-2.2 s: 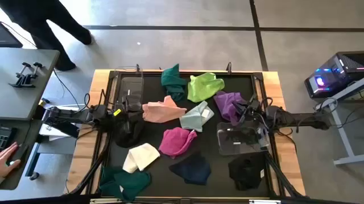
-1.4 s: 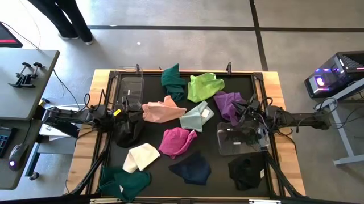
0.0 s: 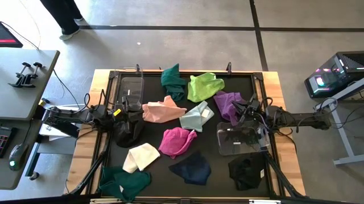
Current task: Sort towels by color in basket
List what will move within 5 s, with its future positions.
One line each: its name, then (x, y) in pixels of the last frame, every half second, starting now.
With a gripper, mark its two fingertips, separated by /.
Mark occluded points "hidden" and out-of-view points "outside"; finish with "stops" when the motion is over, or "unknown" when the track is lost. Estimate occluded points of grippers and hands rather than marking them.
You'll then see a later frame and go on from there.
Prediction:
black towel: (247, 172) (247, 172) (247, 172) (247, 173) (247, 175) (248, 177) (248, 177) stops
clear plastic basket: (243, 138) (243, 138) (243, 138) (242, 140) (241, 143) (240, 147) (239, 149) (239, 149) (238, 149) (239, 146) (240, 142)
right gripper: (237, 124)/(233, 103) (236, 122)/(232, 103) (236, 121)/(232, 104) (236, 130)/(231, 114) (235, 145)/(229, 132) (235, 161)/(227, 149) (232, 170)/(222, 157) (231, 168)/(223, 152) (232, 169)/(224, 153) (230, 167)/(222, 152) (225, 160)/(219, 144)

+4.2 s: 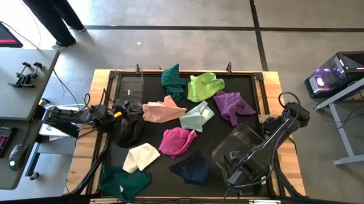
black towel: (248, 178) (248, 180) (248, 181) (248, 181) (248, 181) (247, 181) (246, 180) (241, 175) (237, 151) (238, 137) (240, 138)
clear plastic basket: (238, 149) (239, 145) (240, 140) (241, 137) stops
right gripper: (233, 171)/(224, 156) (228, 164)/(220, 149) (223, 157)/(217, 141) (220, 152)/(216, 136) (228, 168)/(230, 148) (237, 181)/(242, 166) (239, 180)/(241, 174) (237, 174)/(239, 171) (235, 153)/(236, 149) (234, 140)/(233, 136) (232, 140)/(231, 136)

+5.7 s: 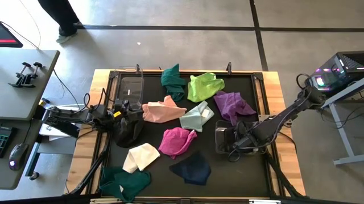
white towel: (140, 158) (140, 158) (140, 158) (140, 158) (140, 158) (145, 154) (149, 150) (145, 128) (135, 94) (130, 93) (130, 94)
left gripper: (128, 102)/(143, 112) (128, 102)/(143, 111) (134, 115)/(143, 126) (143, 132)/(142, 144) (151, 150)/(142, 162) (150, 149)/(144, 157) (149, 148)/(146, 152) (143, 127)/(142, 130) (134, 93)/(135, 96) (131, 91)/(133, 94) (132, 90)/(134, 92)
right gripper: (231, 143)/(229, 131) (223, 148)/(219, 132) (217, 147)/(215, 132) (212, 143)/(212, 132) (207, 139)/(209, 131) (205, 136)/(207, 130) (203, 134)/(206, 128) (201, 135)/(203, 129) (197, 138)/(200, 132) stops

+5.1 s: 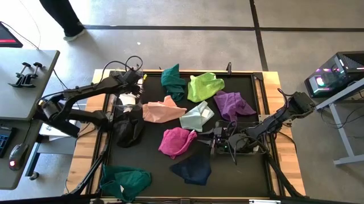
pink towel: (176, 142) (176, 142) (176, 142) (176, 142) (176, 142) (176, 142) (176, 142) (176, 142) (172, 136) (157, 116) (132, 84)
left gripper: (133, 90)/(135, 91) (126, 85)/(139, 96) (129, 83)/(140, 97) (142, 91)/(145, 108) (136, 89)/(140, 106) (149, 110)/(149, 125) (167, 136)/(160, 150) (179, 135)/(173, 149) (174, 133)/(171, 141) (155, 117)/(155, 120) (130, 85)/(132, 87)

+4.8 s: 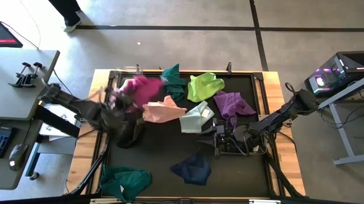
pink towel: (138, 92) (123, 72) (124, 82) (125, 88) (126, 90) (130, 91) (137, 93) (144, 94) (151, 99) (158, 107) (156, 104)
left gripper: (135, 94)/(137, 96) (123, 72)/(125, 74) (127, 81)/(130, 84) (129, 86)/(131, 88) (128, 90)/(131, 92) (131, 93)/(133, 96) (137, 97)/(139, 99) (143, 100)/(144, 103) (149, 104)/(150, 107) (155, 108)/(156, 110) (152, 103)/(153, 105)

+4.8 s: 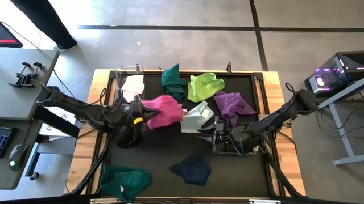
pink towel: (163, 112) (145, 93) (127, 74) (134, 87) (133, 88) stops
left gripper: (158, 111)/(159, 113) (142, 92)/(144, 93) (126, 73)/(129, 74) (134, 87)/(136, 88) (133, 85)/(136, 87) (132, 85)/(135, 87) (131, 88)/(135, 90) (136, 85)/(141, 91) (158, 98)/(161, 106) (168, 114)/(170, 117) (170, 114)/(172, 119)
right gripper: (196, 136)/(197, 130) (197, 137)/(197, 130) (197, 137)/(197, 130) (197, 137)/(197, 130) (197, 137)/(197, 130) (197, 137)/(197, 130) (197, 137)/(197, 130) (196, 136)/(197, 129) (195, 131)/(196, 123) (194, 125)/(196, 114) (190, 125)/(191, 118)

